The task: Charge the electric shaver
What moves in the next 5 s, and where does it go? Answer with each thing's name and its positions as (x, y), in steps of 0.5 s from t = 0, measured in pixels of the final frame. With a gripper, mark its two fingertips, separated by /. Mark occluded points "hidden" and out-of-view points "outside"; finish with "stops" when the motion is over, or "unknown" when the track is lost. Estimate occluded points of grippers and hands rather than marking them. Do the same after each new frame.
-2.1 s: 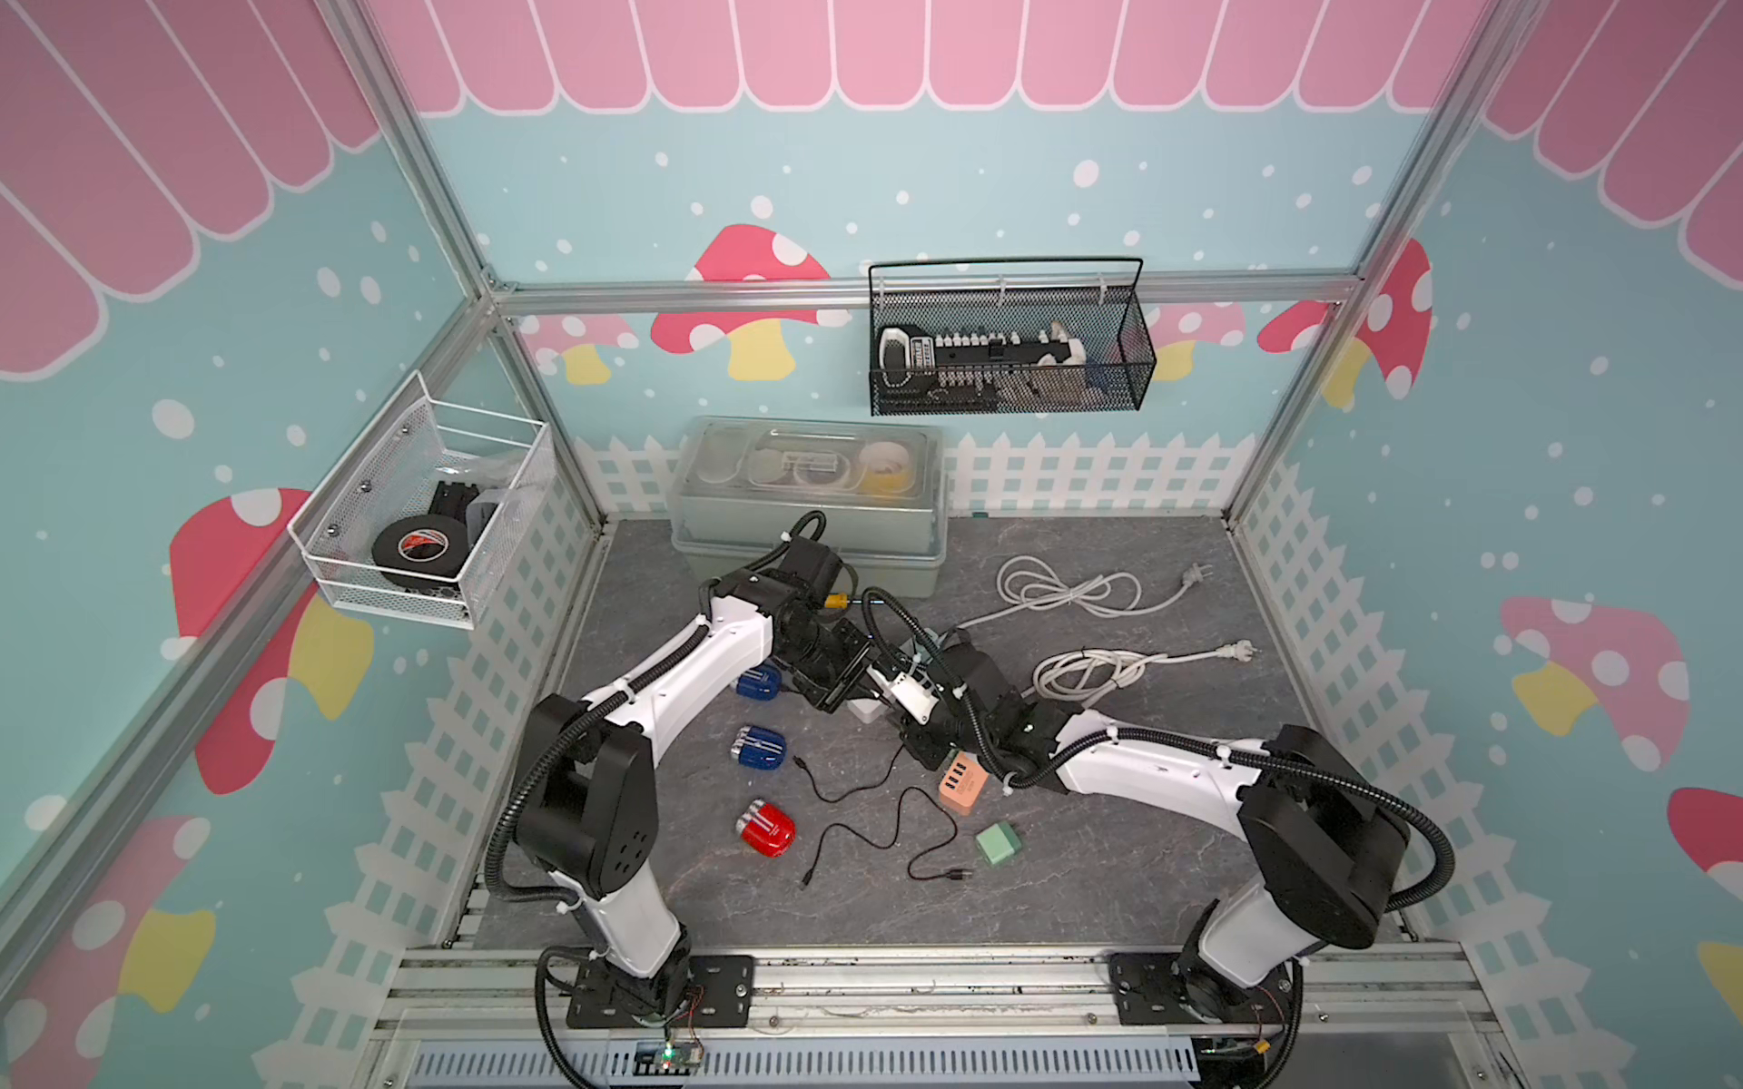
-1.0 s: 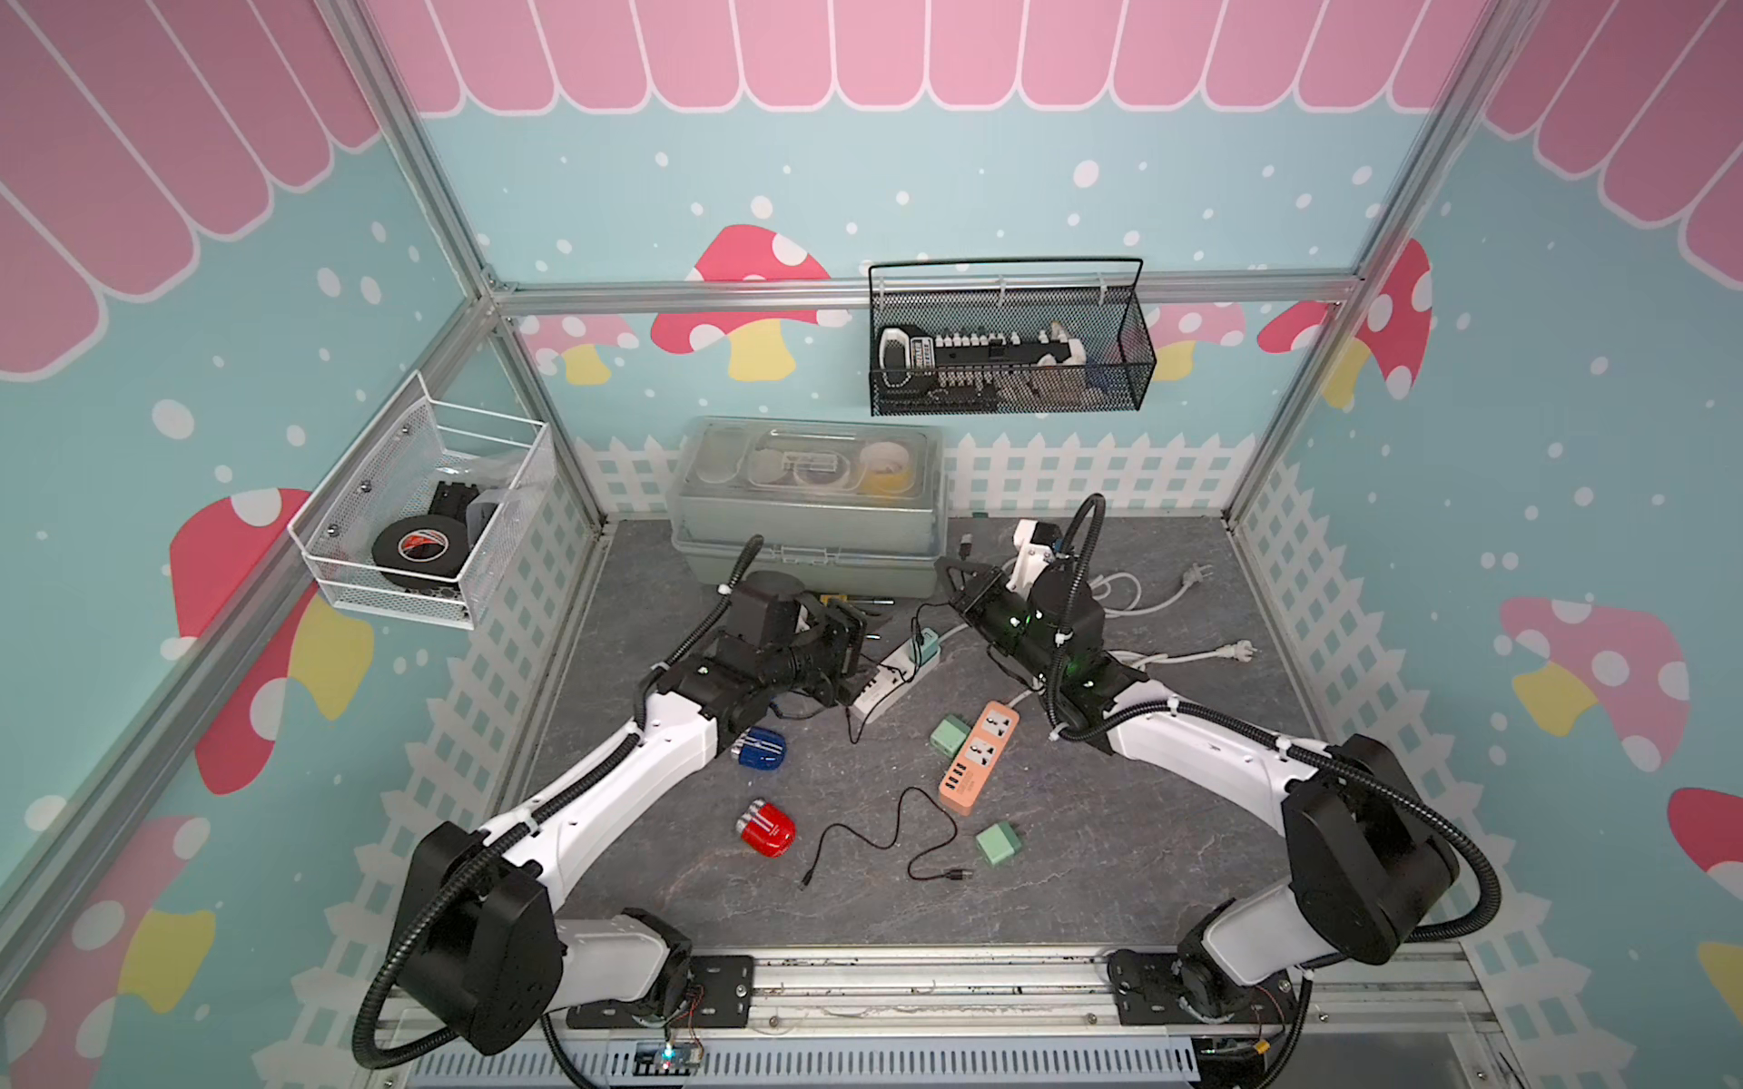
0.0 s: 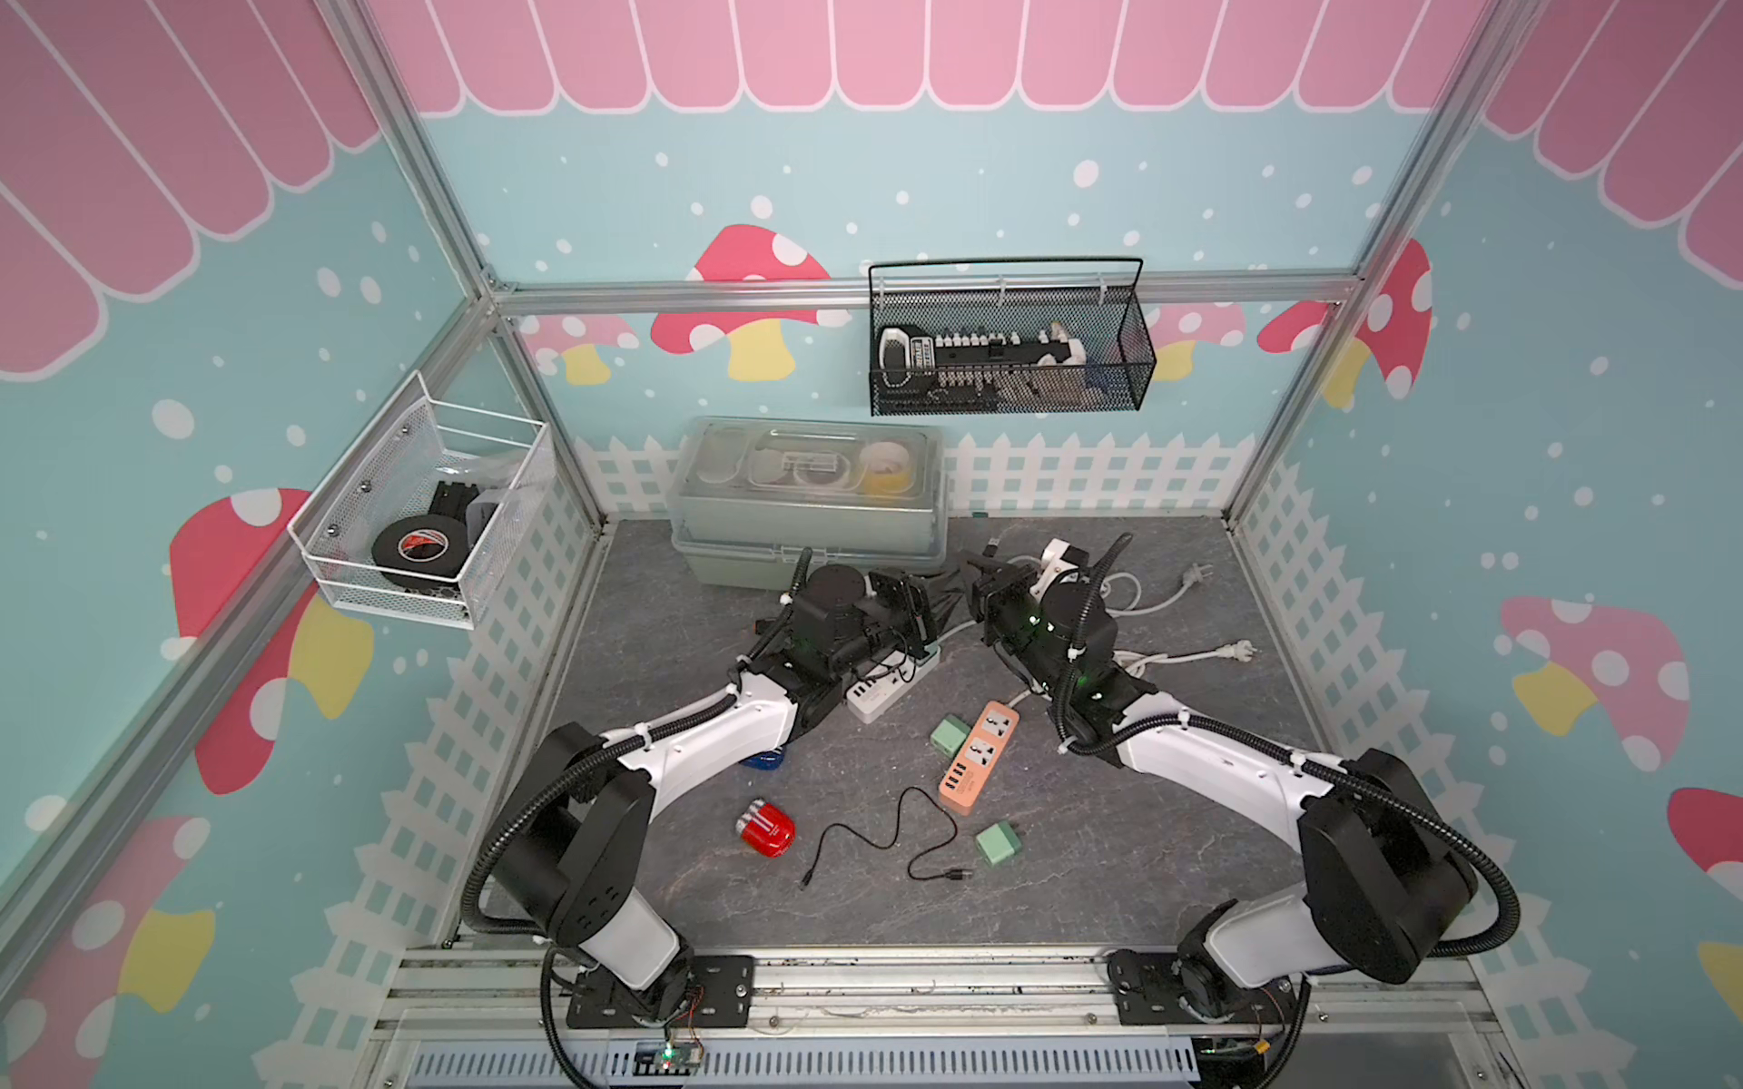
black charging cable: (888, 648) (877, 648) (855, 662) stops
robot's left gripper: (963, 588)/(959, 572) (953, 573)/(953, 573) (932, 569)/(932, 569) (934, 577)/(934, 576) (930, 574)/(930, 574) (949, 619)/(953, 585) (958, 594)/(959, 586) (960, 591)/(961, 580) (959, 583)/(959, 582) (950, 582)/(950, 581) (942, 582)/(942, 581)
robot's right gripper: (960, 554)/(960, 554) (971, 544)/(972, 577) (956, 567)/(953, 615) (952, 567)/(947, 583) (955, 575)/(955, 576) stops

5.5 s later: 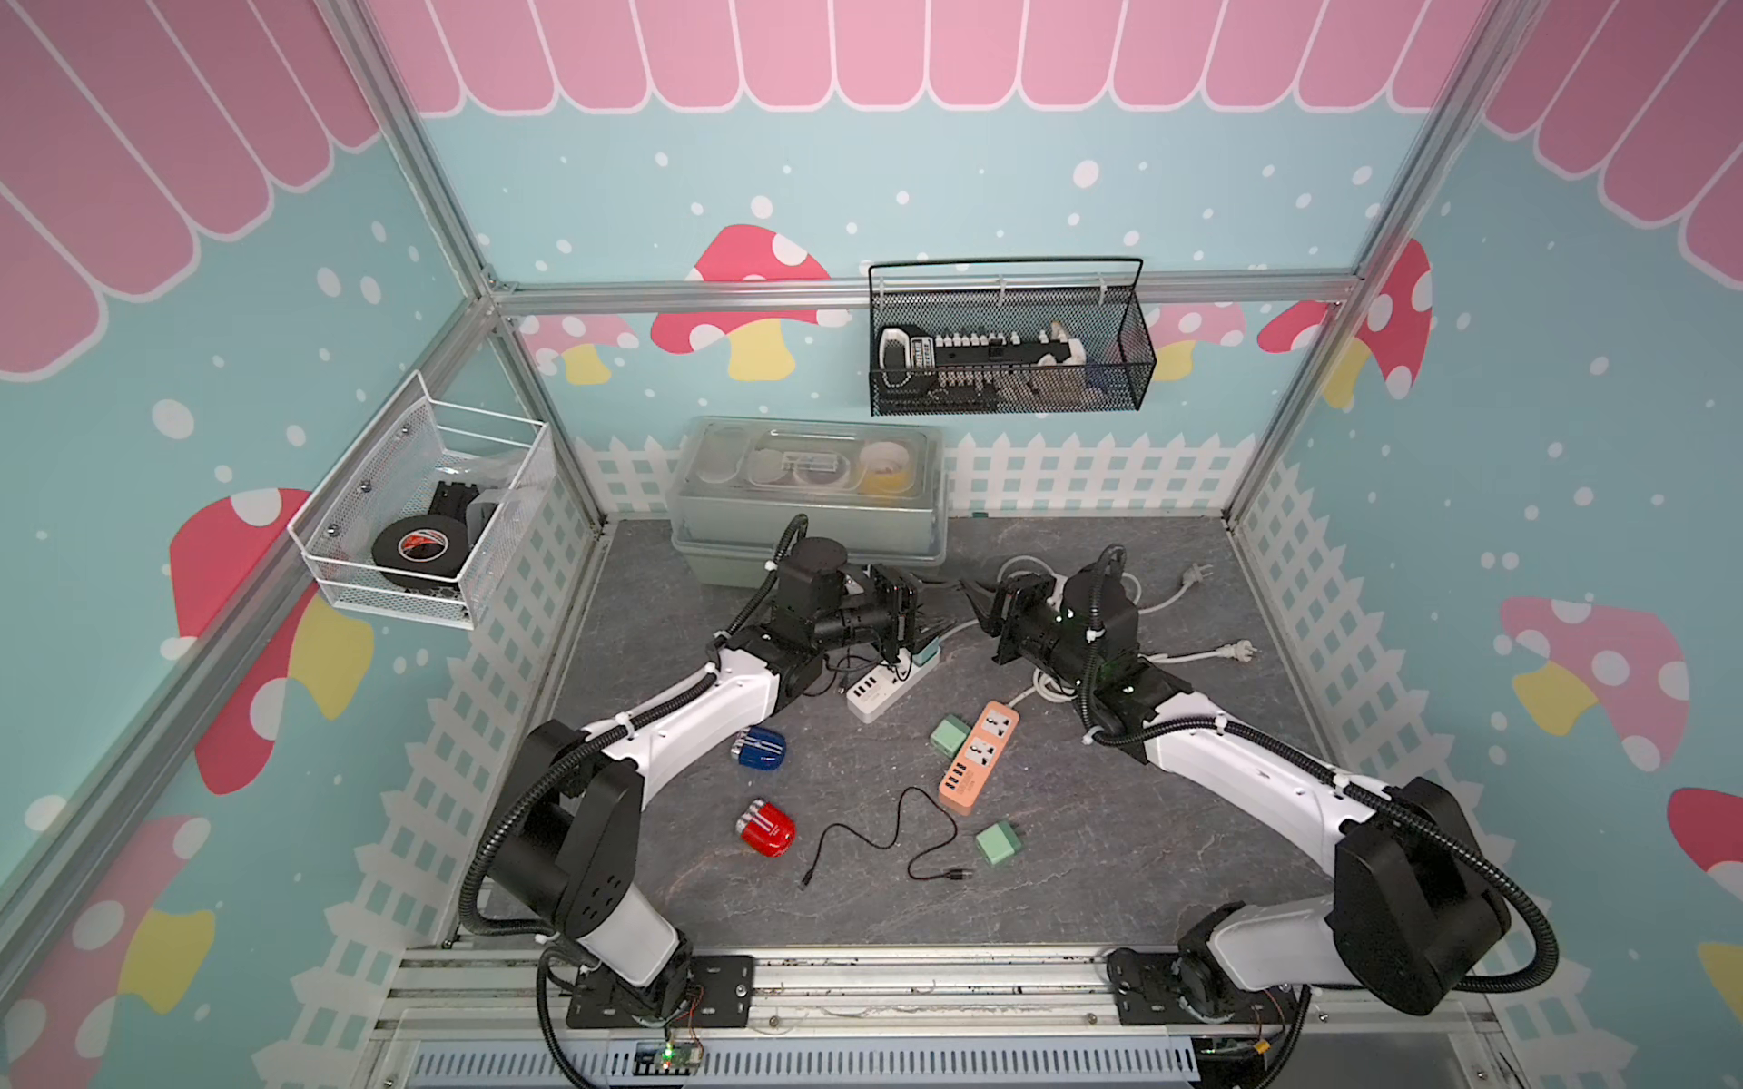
orange power strip: (978, 757) (978, 757) (978, 757) (978, 757) (978, 757) (978, 757) (978, 757) (991, 764) (1008, 773) stops
robot's left gripper: (955, 616)/(958, 586) (960, 595)/(962, 584) (965, 584)/(965, 583) (917, 580)/(917, 579) (850, 618)/(850, 618) stops
robot's right gripper: (966, 580)/(966, 581) (966, 581)/(966, 581) (969, 580)/(969, 580) (997, 577)/(1006, 606) (942, 694)/(963, 714) (939, 714)/(965, 736) (938, 711)/(964, 732) (938, 718)/(968, 738) (946, 734)/(978, 754) stops

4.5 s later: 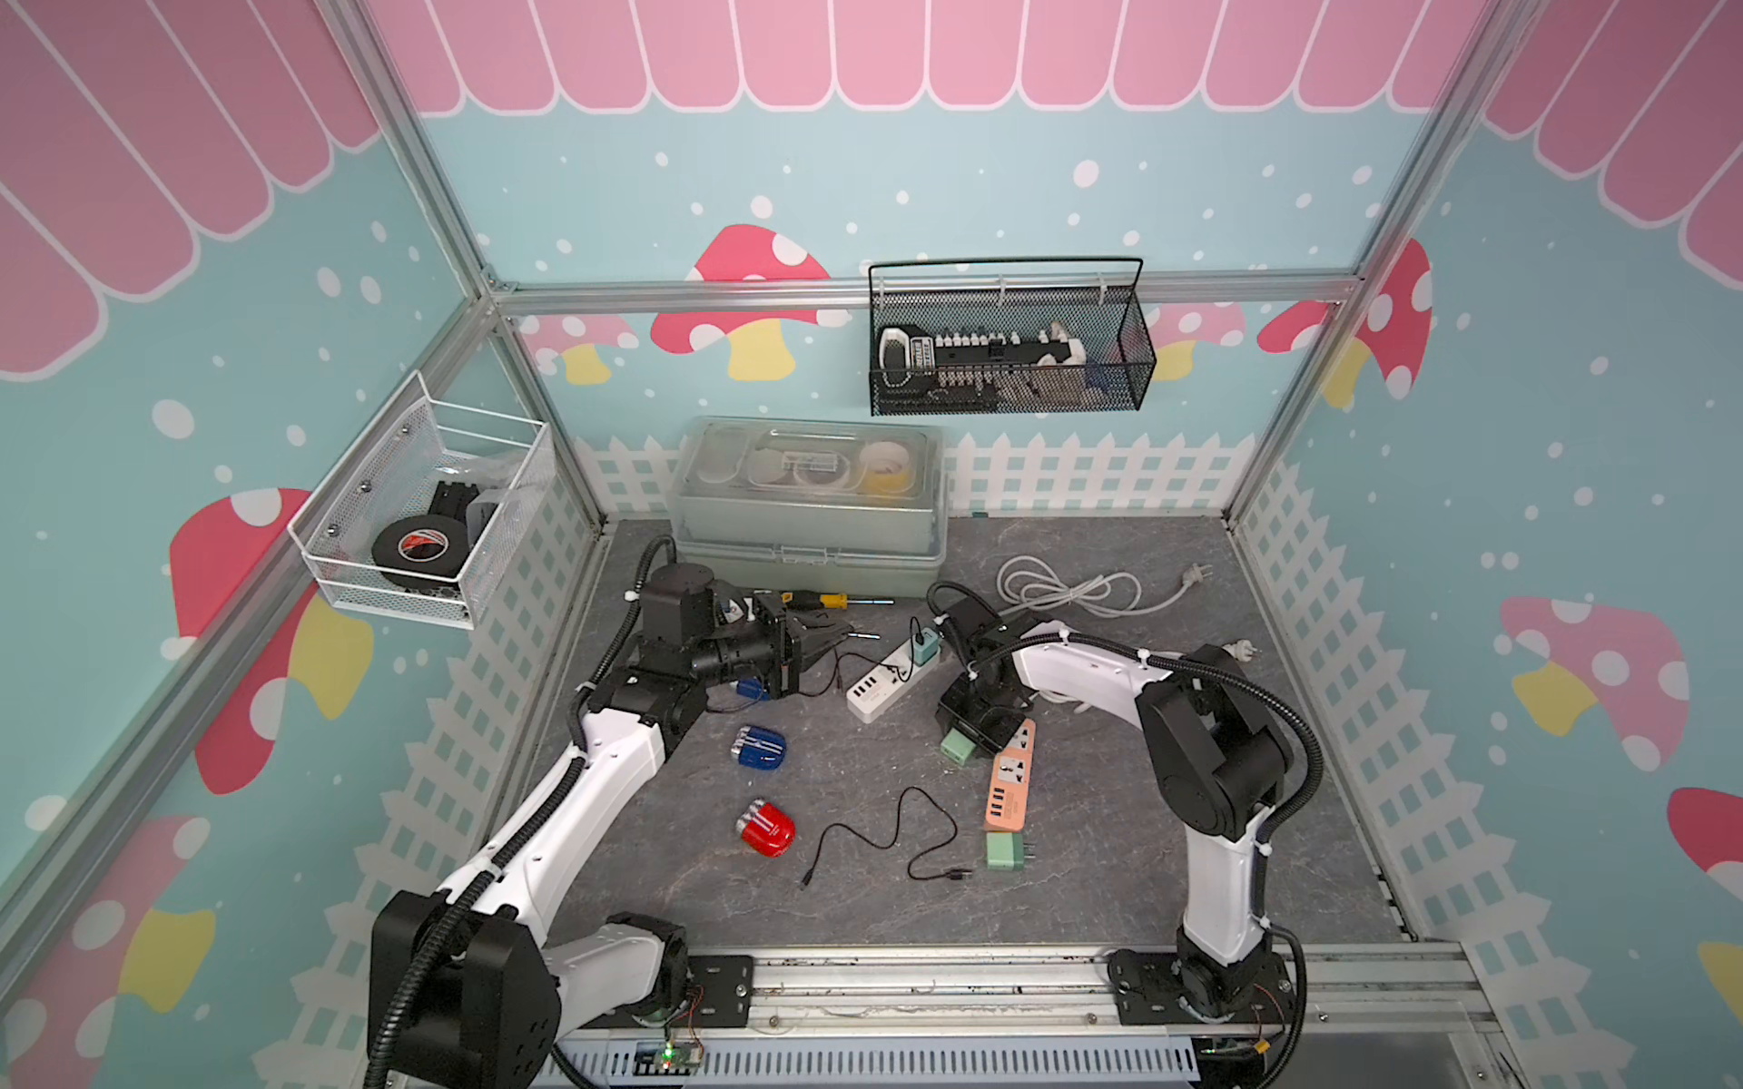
green charger plug: (959, 743) (961, 738) (973, 640) (984, 542) (976, 523) (973, 523) (970, 524) (968, 525) (966, 527) stops
robot's left gripper: (846, 629)/(846, 629) (848, 628)/(849, 627) (885, 577)/(885, 576) (903, 551)/(902, 551) (919, 550)/(919, 550) (936, 541)/(936, 540) (945, 543)/(945, 543) stops
robot's right gripper: (948, 733)/(975, 754) (953, 727)/(972, 744) (986, 561)/(993, 583) (996, 508)/(992, 525) (995, 499)/(986, 513) (985, 504)/(977, 519) (979, 507)/(970, 522) (980, 507)/(971, 522) (976, 510)/(968, 526) (970, 512)/(963, 528) (968, 522)/(963, 541)

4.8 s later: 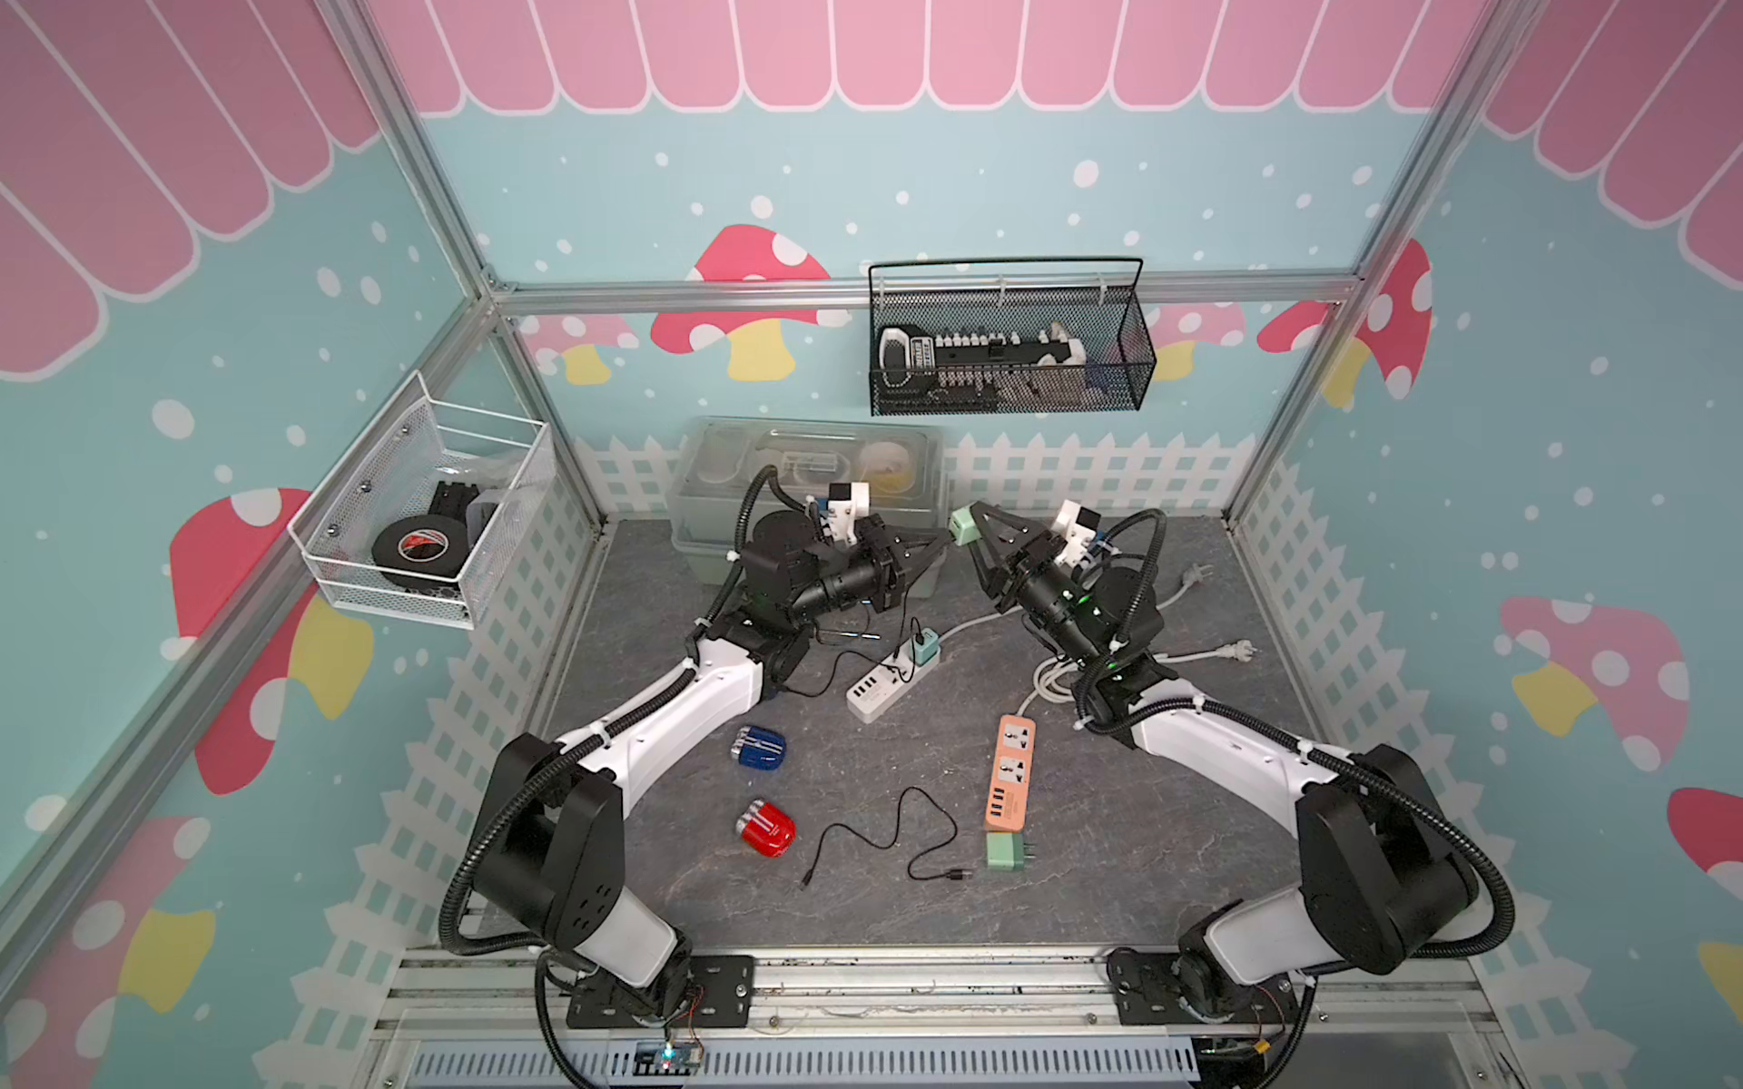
green charger plug: (964, 523) (944, 548) (924, 573) (912, 590) (910, 594) (910, 604) (912, 596) (912, 600) hidden hidden hidden
black charging cable: (855, 662) (855, 662) (855, 662) (855, 663) (855, 667) (855, 667) (855, 672) (855, 672) (857, 681) (861, 696) (862, 700)
robot's left gripper: (949, 539)/(949, 538) (878, 567)/(900, 546) (832, 619)/(870, 613) (862, 610)/(904, 618) (888, 605)/(916, 611) (900, 600)/(914, 603) (896, 602)/(919, 607) (905, 603)/(921, 606) (907, 612)/(920, 614) (903, 699)/(917, 704) (920, 685)/(933, 691)
robot's right gripper: (972, 509)/(965, 526) (966, 554)/(963, 577) (923, 547)/(921, 574) (912, 573)/(911, 601) (909, 576)/(908, 604) (910, 586)/(908, 614) (911, 578)/(909, 605) (912, 581)/(909, 609) (937, 586)/(937, 624) (1031, 599)/(1055, 630) (1046, 616)/(1072, 643)

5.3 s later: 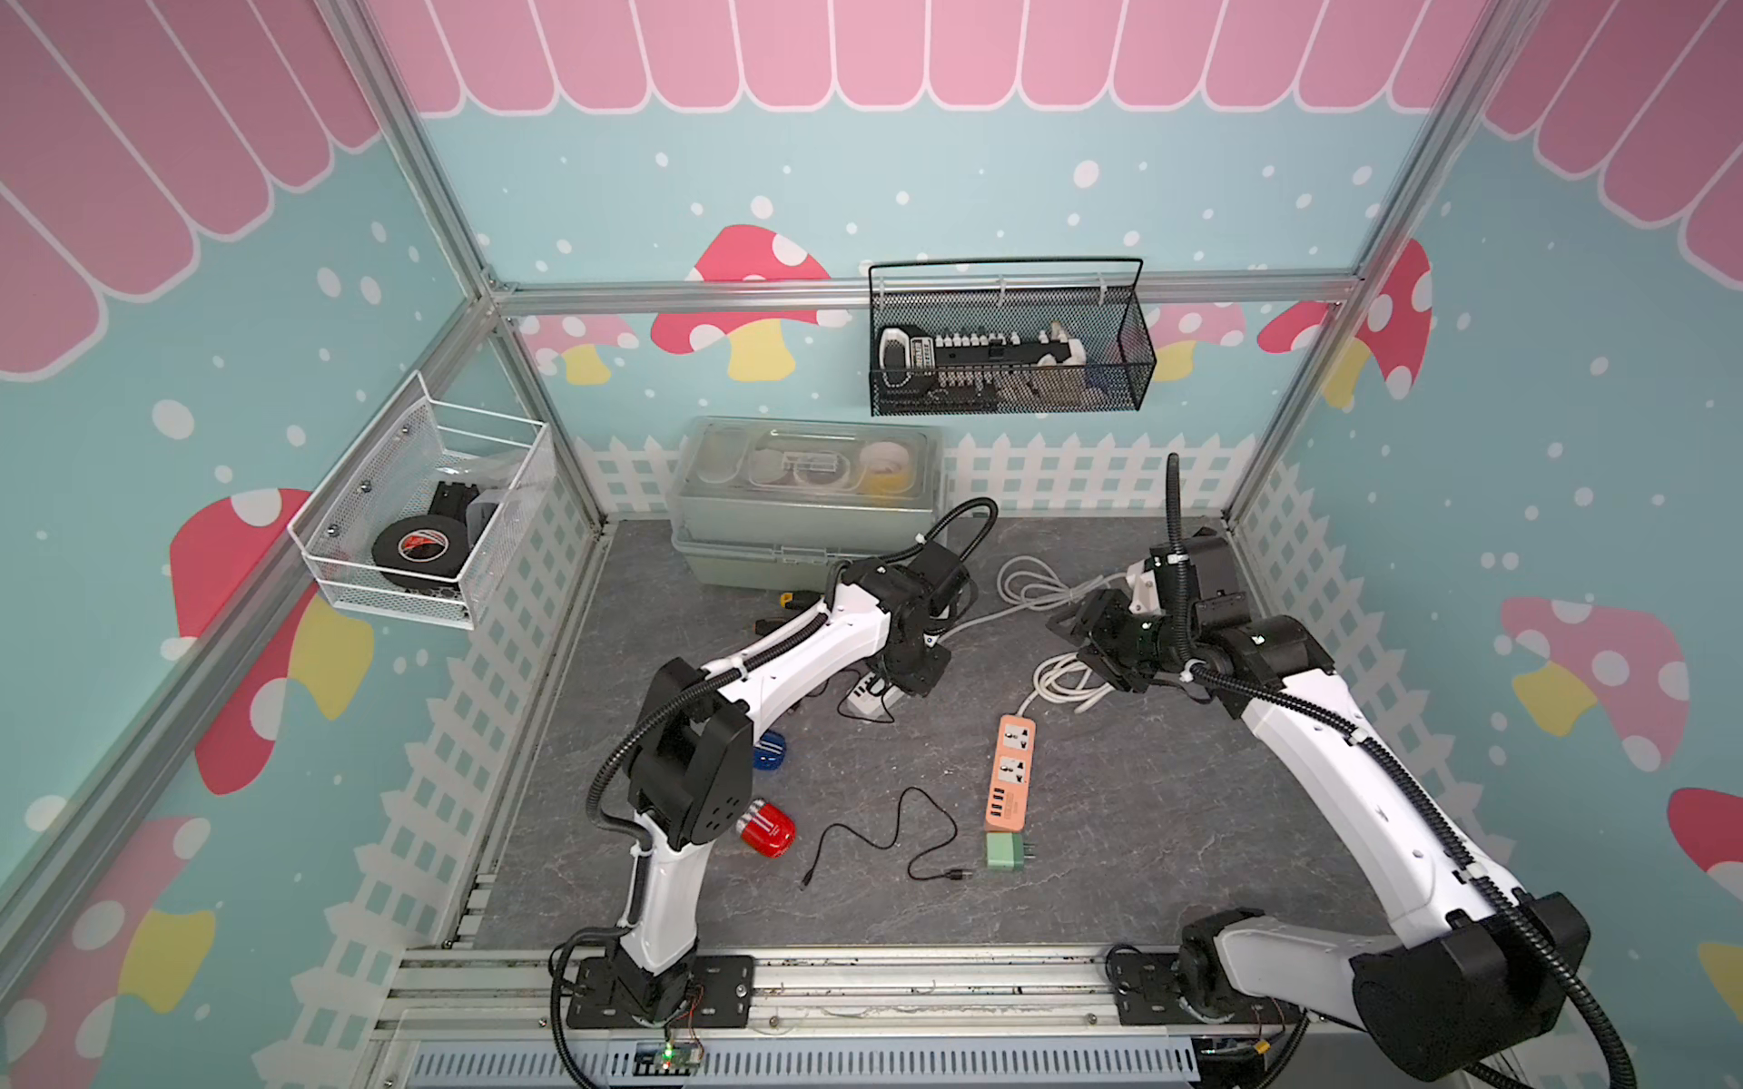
robot's right gripper: (1051, 623)/(1076, 651) (1052, 634)/(1076, 661) (1055, 645)/(1078, 672) (1056, 650)/(1080, 677) stops

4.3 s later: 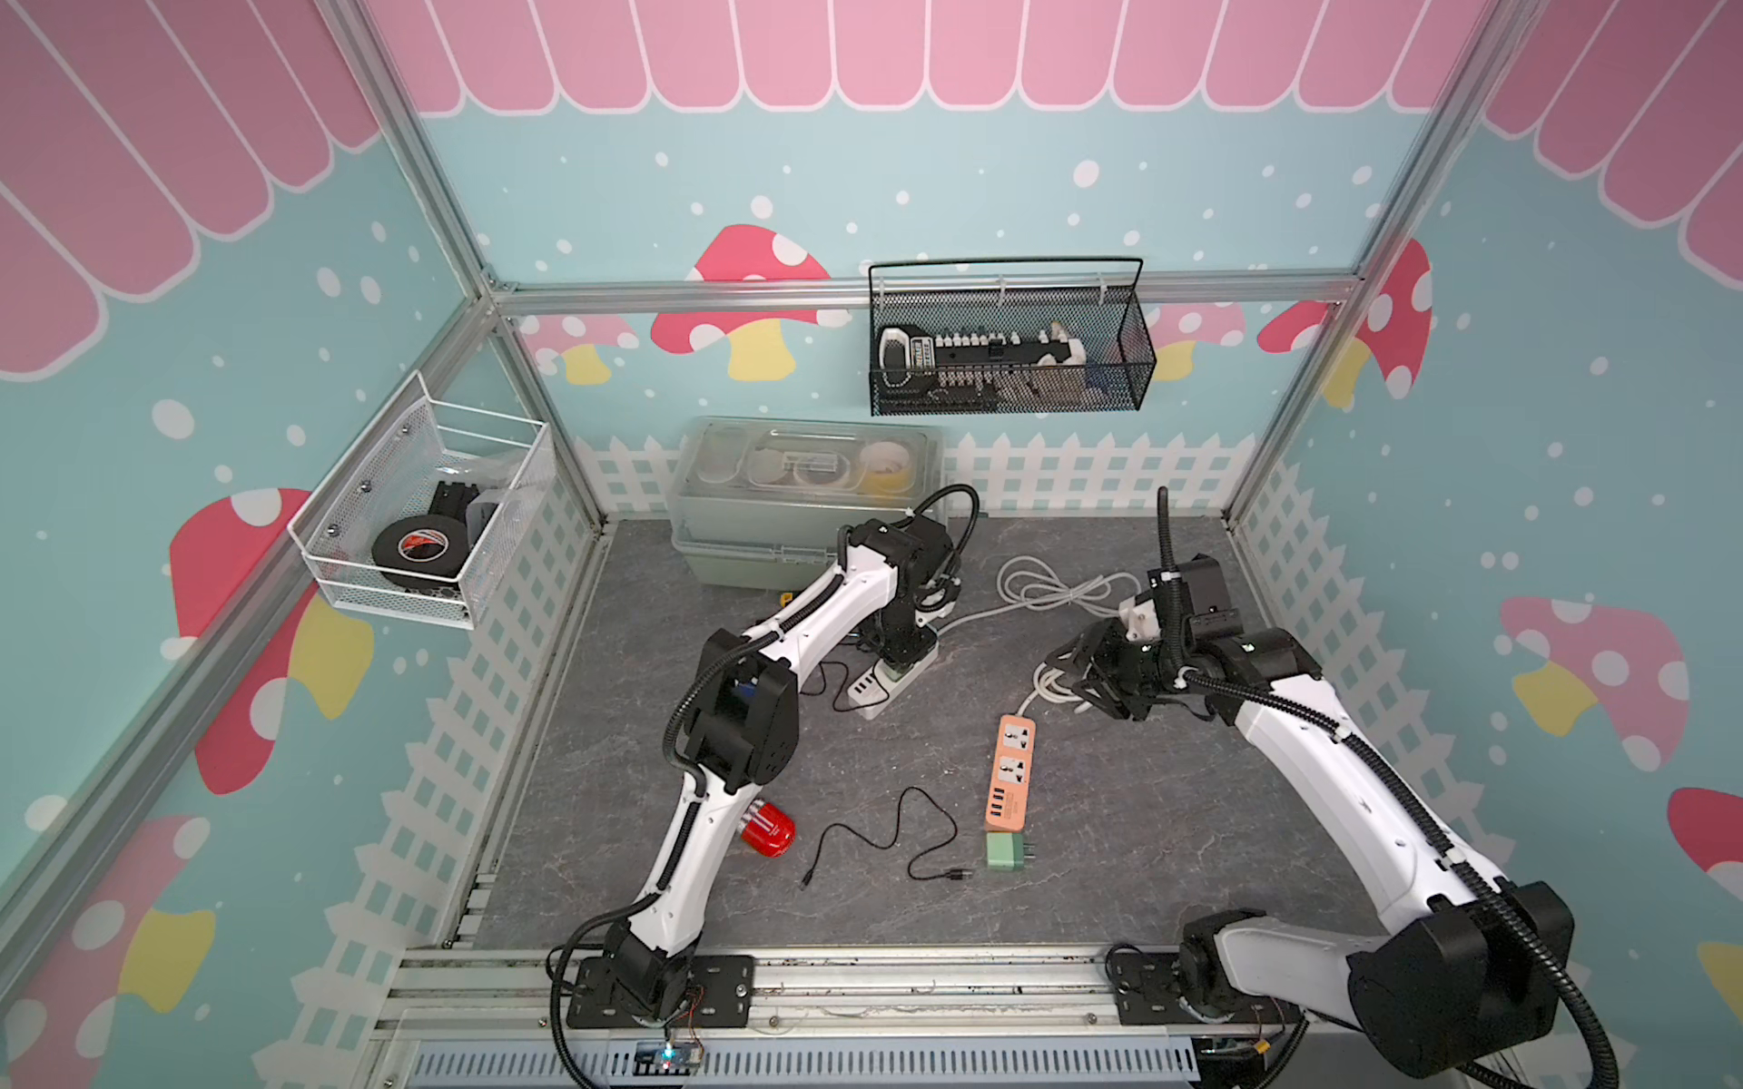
green charger plug: hidden hidden (899, 664) (902, 669) (911, 679) (926, 703) (929, 708) hidden (940, 713) stops
white power strip: (893, 675) (893, 675) (893, 675) (897, 679) (906, 690) (921, 716) (925, 723) stops
teal charger plug: hidden hidden (923, 648) (923, 648) hidden (950, 686) (950, 686) hidden (956, 689) stops
black charging cable: (847, 678) (847, 678) (847, 678) (849, 679) (853, 682) (866, 694) stops
robot's left gripper: (891, 659)/(901, 668) (893, 659)/(903, 668) (890, 661)/(901, 669) (891, 663)/(902, 671) (894, 668)/(905, 675) (926, 712)/(937, 720) (923, 722)/(941, 734) (922, 709)/(954, 726) (867, 695)/(905, 699) (743, 735)/(764, 712) (758, 726)/(777, 703)
robot's right gripper: (1049, 660)/(1071, 686) (1049, 660)/(1071, 686) (1049, 660)/(1071, 686) (1048, 660)/(1070, 687) (1046, 655)/(1068, 681) (1049, 646)/(1069, 673) (1050, 643)/(1071, 671) (1052, 633)/(1077, 661) (984, 609)/(1016, 617) (844, 691)/(869, 683) (848, 703)/(872, 698)

